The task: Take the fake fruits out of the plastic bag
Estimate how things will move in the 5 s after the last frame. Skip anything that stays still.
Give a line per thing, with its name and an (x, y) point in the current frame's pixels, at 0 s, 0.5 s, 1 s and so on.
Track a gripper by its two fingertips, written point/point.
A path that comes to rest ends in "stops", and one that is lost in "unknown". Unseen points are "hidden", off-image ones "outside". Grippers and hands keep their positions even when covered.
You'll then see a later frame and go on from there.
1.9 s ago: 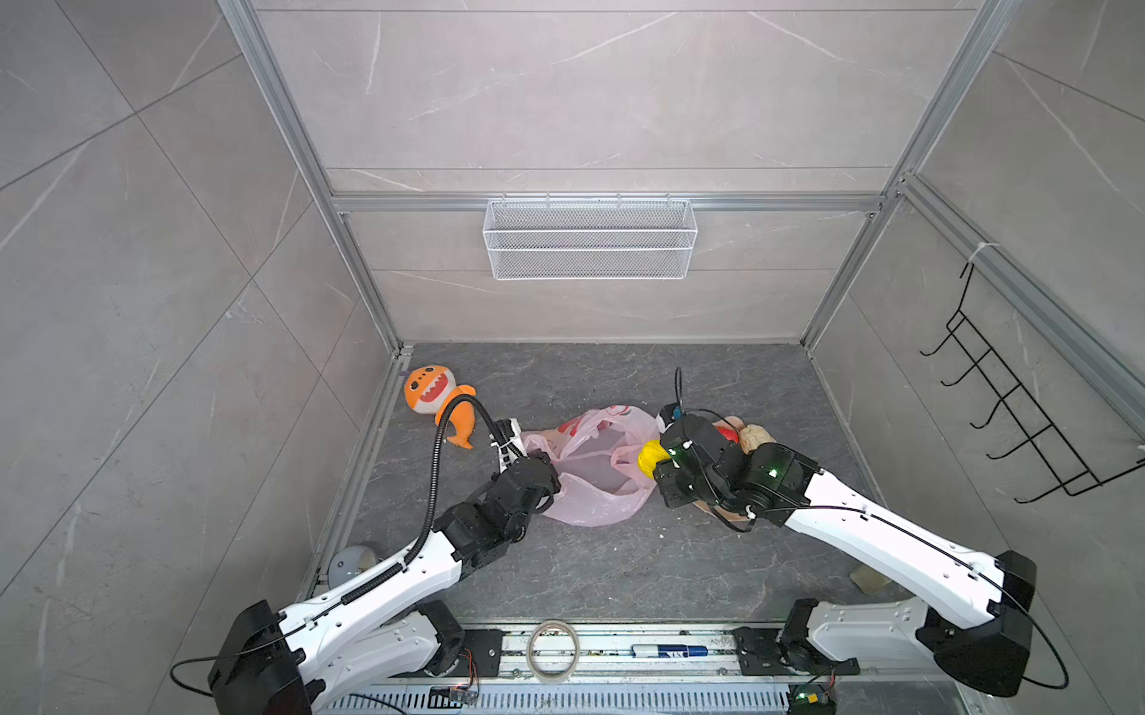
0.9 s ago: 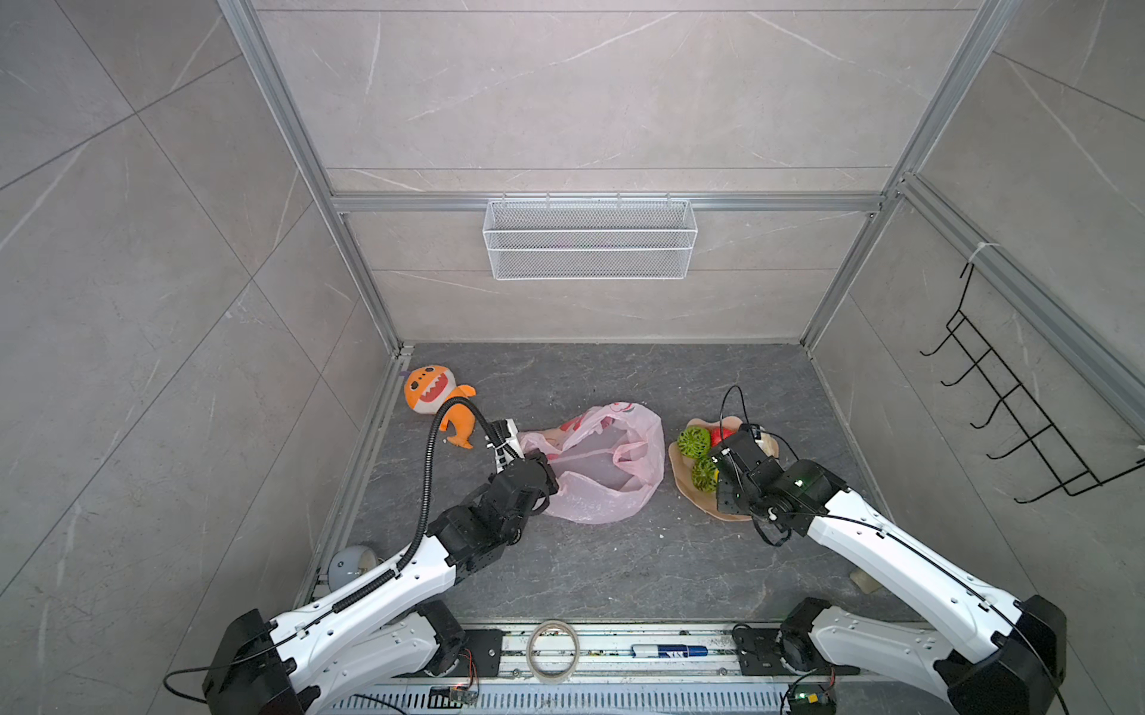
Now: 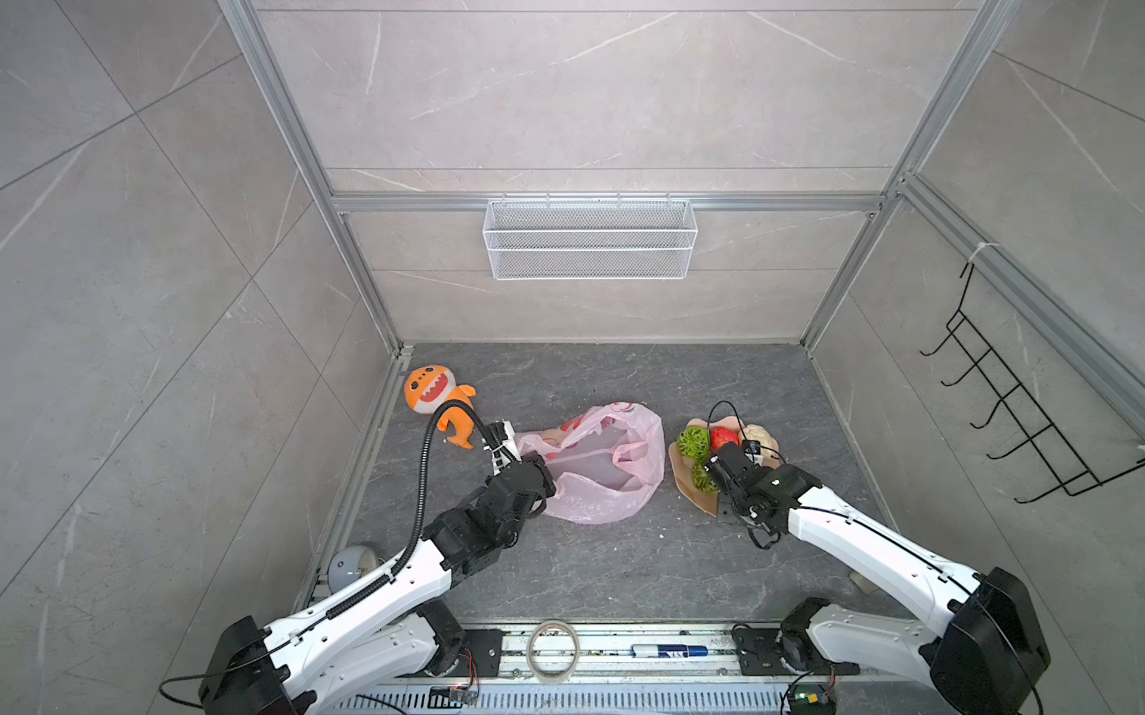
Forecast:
pink plastic bag: (598, 463) (598, 463) (596, 463) (590, 467) (581, 475) (574, 479) (570, 477) (565, 472) (559, 474) stops
robot's left gripper: (535, 454)/(536, 454) (535, 454)/(536, 454) (535, 454)/(536, 454) (527, 467)/(528, 467) (521, 486)/(522, 486) (522, 488)/(523, 488) (518, 479)/(519, 478) (474, 468)/(516, 450) (497, 430)/(545, 428) (522, 447)/(557, 458) (528, 457)/(544, 464)
robot's right gripper: (733, 506)/(751, 509) (730, 507)/(752, 511) (728, 507)/(756, 512) (718, 490)/(747, 494) (626, 472)/(645, 469) (584, 492)/(599, 489) (561, 485)/(579, 480) (549, 471)/(570, 465) (549, 451)/(572, 450) (559, 440)/(582, 444) (560, 439)/(582, 443)

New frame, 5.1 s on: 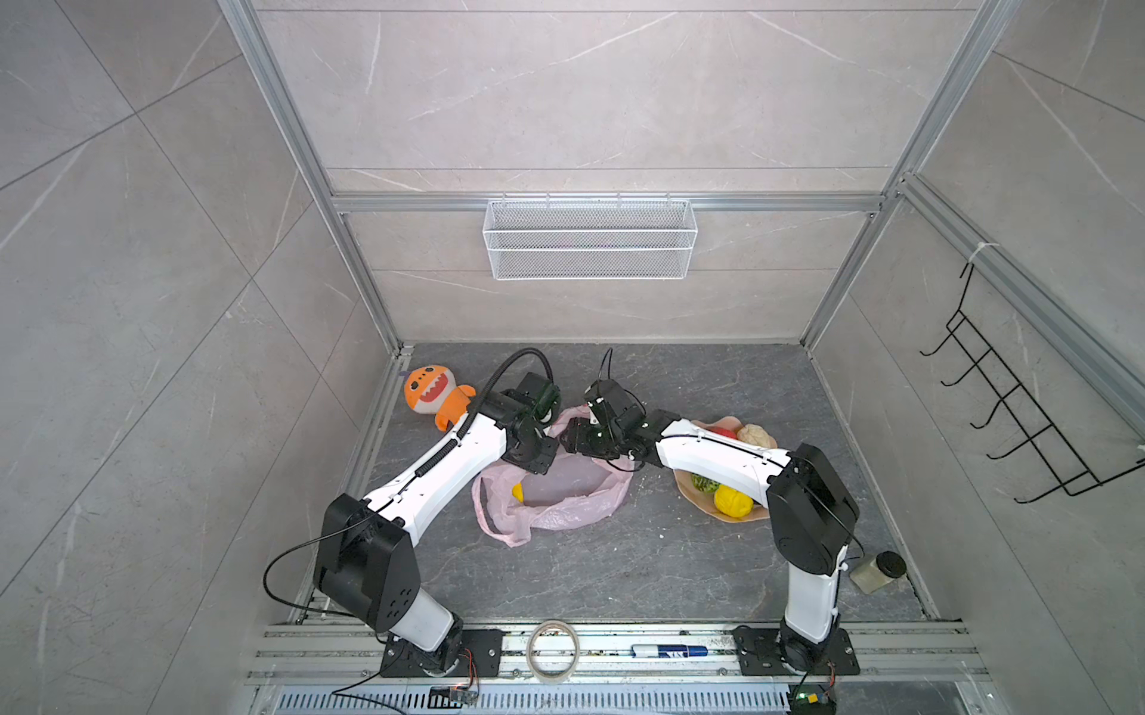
yellow banana: (521, 474) (522, 467) hidden (537, 479) (534, 495) (532, 500) (529, 497) (527, 490) stops
pink plastic bag: (556, 474) (553, 469) (556, 475) (556, 483) (555, 492) (556, 500) (552, 503) (550, 499) stops
robot's left gripper: (531, 459)/(541, 463) (527, 435)/(528, 436) (542, 423)/(543, 424) (533, 458)/(533, 458) (520, 479)/(521, 479) (509, 488)/(510, 488) stops
robot's right gripper: (560, 440)/(582, 444) (568, 453)/(589, 457) (561, 453)/(582, 457) (543, 472)/(565, 473) (527, 505)/(551, 505) (525, 485)/(551, 489) (530, 489)/(554, 496) (513, 476)/(537, 483) (517, 482)/(537, 486) (519, 485)/(529, 486) (517, 464)/(527, 465)

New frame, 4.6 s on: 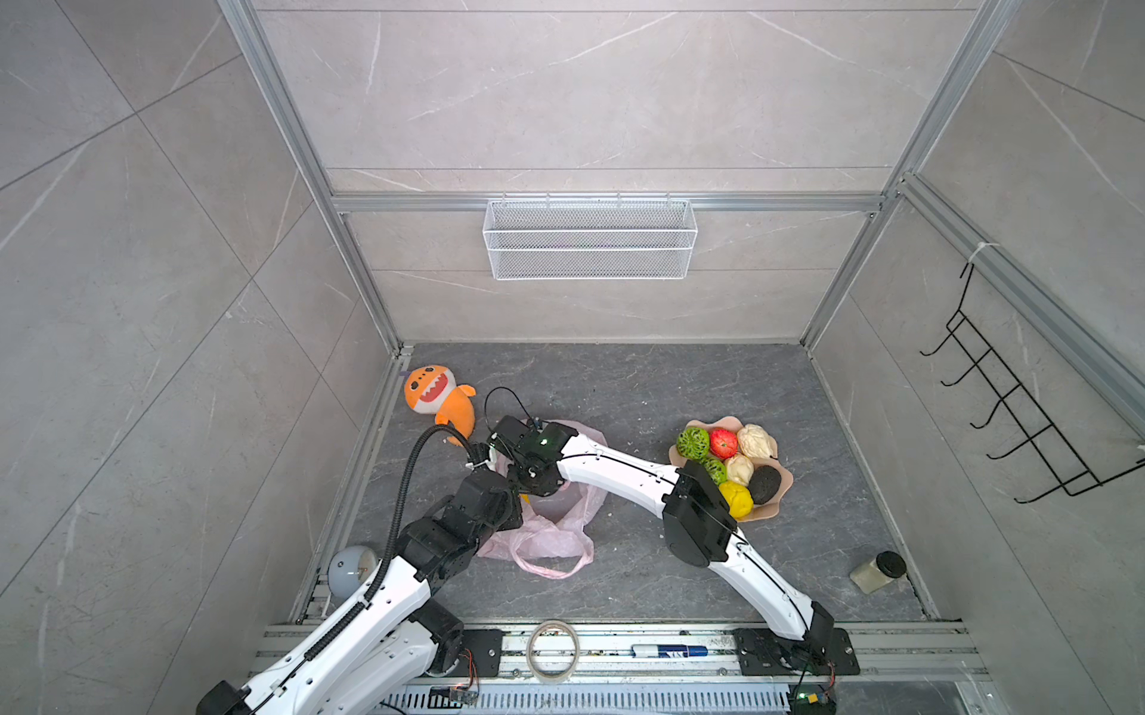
yellow banana: (524, 484) (523, 483) (522, 489) (521, 499) (522, 500) (522, 500) (530, 481) (530, 470) (554, 457) (600, 438) (645, 442)
pink plastic bag: (546, 495) (546, 495) (544, 497) (539, 499) (536, 502) (535, 504) (537, 502) (544, 483) (527, 463) (532, 457) (546, 454)
robot's left gripper: (509, 494)/(510, 494) (501, 492)/(502, 492) (498, 490)/(499, 490) (494, 504)/(494, 504) (492, 510)/(493, 510) (491, 514)/(492, 514) (489, 515)/(489, 514) (494, 479)/(495, 479) (498, 456)/(499, 456) (513, 451)/(514, 451) (528, 445)/(529, 444)
robot's right gripper: (518, 485)/(528, 486) (519, 460)/(529, 461) (514, 472)/(532, 472) (509, 500)/(534, 496) (518, 502)/(531, 500) (513, 497)/(523, 495) (517, 471)/(527, 470) (516, 468)/(526, 467) (538, 462)/(547, 460) (579, 435)/(589, 434) (654, 434)/(665, 435)

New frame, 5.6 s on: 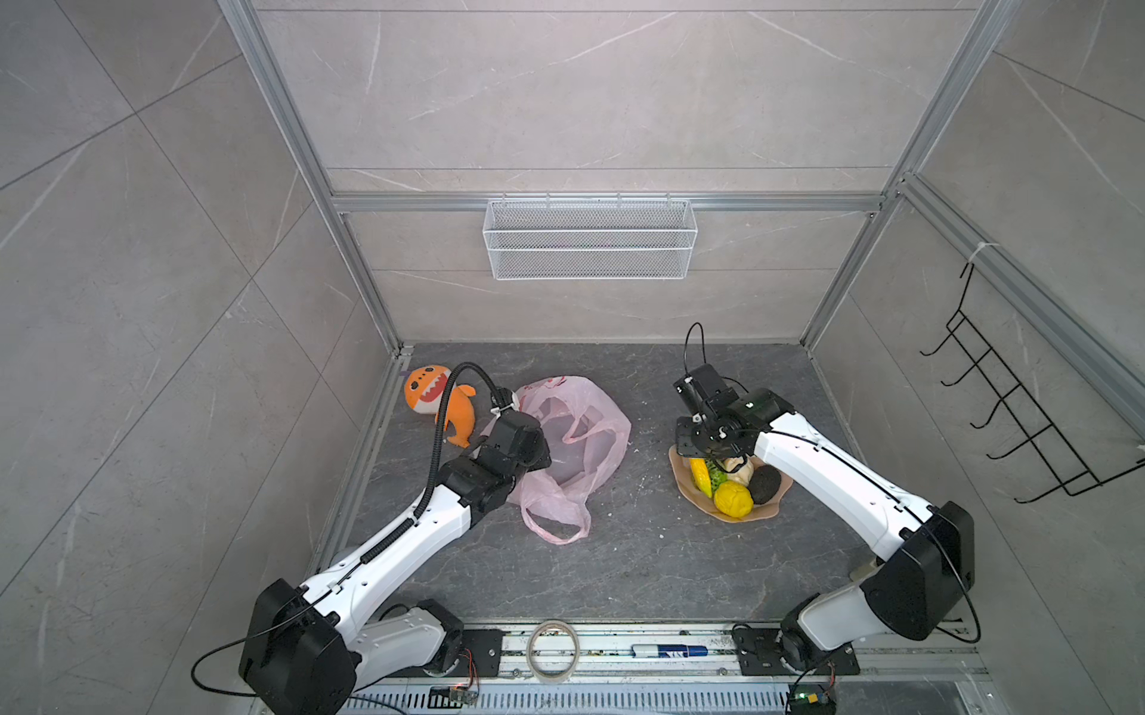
yellow banana: (698, 454) (719, 467) (718, 470) (718, 468) (719, 467) (719, 467) (718, 467) (717, 467) (714, 464) (709, 460) (706, 458)
robot's left gripper: (523, 441)/(543, 437) (513, 443)/(540, 436) (506, 442)/(534, 435) (477, 430)/(527, 420) (409, 437)/(458, 419) (394, 467)/(439, 449) (406, 462)/(450, 447) (409, 457)/(453, 443) (419, 455)/(463, 445) stops
robot's right gripper: (687, 443)/(699, 444) (710, 456)/(722, 458) (702, 458)/(724, 461) (710, 436)/(752, 443) (777, 441)/(823, 461) (772, 432)/(818, 446) (755, 427)/(801, 435) (728, 446)/(773, 445) (724, 442)/(769, 441) stops

